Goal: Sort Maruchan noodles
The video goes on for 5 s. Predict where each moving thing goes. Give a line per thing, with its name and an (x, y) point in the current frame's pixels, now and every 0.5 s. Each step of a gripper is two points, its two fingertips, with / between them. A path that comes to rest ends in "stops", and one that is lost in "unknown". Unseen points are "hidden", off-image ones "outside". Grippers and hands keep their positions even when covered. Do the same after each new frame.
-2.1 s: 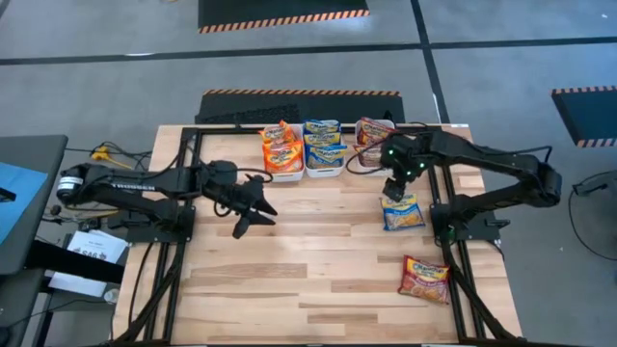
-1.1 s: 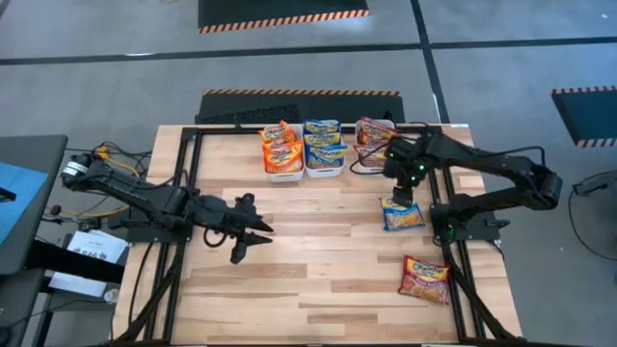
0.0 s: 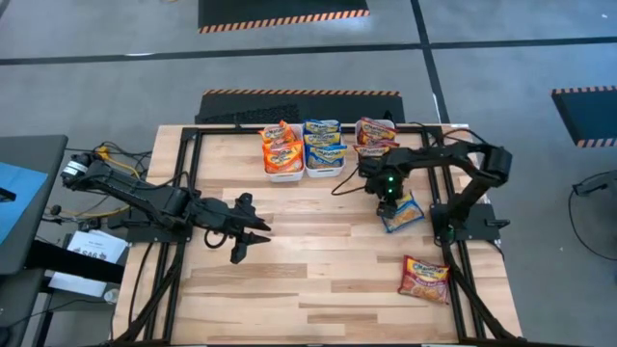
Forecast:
blue noodle packet: (400, 211) (375, 197) (350, 183) (325, 170) (324, 163) (324, 156) stops
robot's left gripper: (271, 230)/(270, 239) (271, 229)/(270, 238) (273, 217)/(273, 226) (263, 187)/(265, 195) (255, 177)/(257, 186) (254, 179)/(256, 188) (254, 180)/(256, 188) stops
robot's right gripper: (388, 214)/(392, 203) (382, 210)/(382, 210) (365, 201)/(365, 201) (325, 164)/(325, 164) (322, 141)/(322, 140) (322, 146)/(322, 145) (327, 138)/(327, 138) (327, 146)/(327, 146) (323, 152)/(323, 152) (316, 161)/(319, 157) (320, 161)/(328, 149)

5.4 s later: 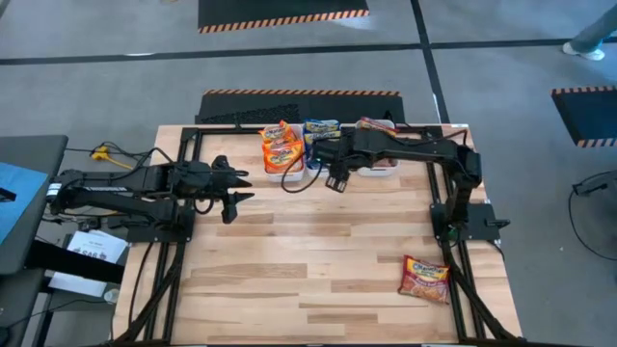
dark red noodle packet: (424, 280) (424, 280) (424, 280) (424, 280) (424, 280) (425, 280) (425, 280) (426, 281) hidden (392, 235) (383, 174)
robot's right gripper: (338, 168)/(344, 154) (380, 207)/(385, 193) (409, 238)/(417, 226) (419, 262)/(429, 251) (425, 281)/(436, 270) (420, 284)/(430, 272) (417, 283)/(424, 275) (416, 281)/(416, 281) (406, 266)/(406, 266) (393, 237)/(393, 237) (378, 180)/(378, 180)

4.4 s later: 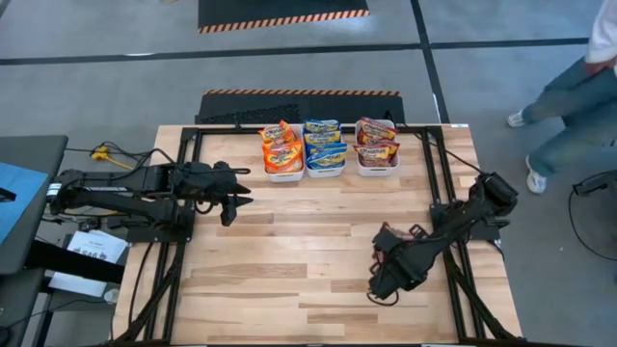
dark red noodle packet: (394, 247) (385, 186) (380, 146) (380, 147) (382, 151) stops
robot's right gripper: (396, 246)/(396, 246) (378, 192)/(379, 192) (378, 150)/(378, 150) (379, 150)/(379, 150) (379, 151)/(379, 151) (373, 153)/(373, 153) (369, 164)/(373, 159) (374, 165)/(381, 157) (385, 156)/(393, 149) (388, 165)/(395, 159) (386, 167)/(393, 160)

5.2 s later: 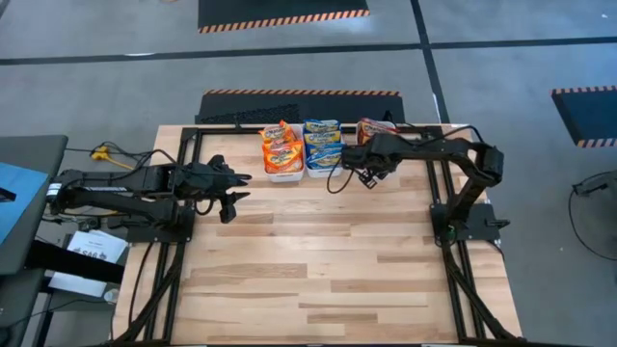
robot's left gripper: (248, 184)/(250, 192) (248, 184)/(250, 192) (248, 184)/(250, 192) (249, 183)/(251, 192) (243, 178)/(245, 186) (237, 177)/(239, 185) (240, 196)/(240, 205) (242, 204)/(241, 212) (243, 210)/(241, 219) stops
robot's right gripper: (387, 167)/(393, 160) (383, 147)/(390, 141) (387, 150)/(394, 144) (388, 150)/(394, 144) (392, 152)/(398, 146) (396, 146)/(403, 139) (386, 132)/(395, 126) (376, 158)/(383, 151) (375, 181)/(381, 174) (370, 215)/(371, 206) (376, 203)/(377, 194)

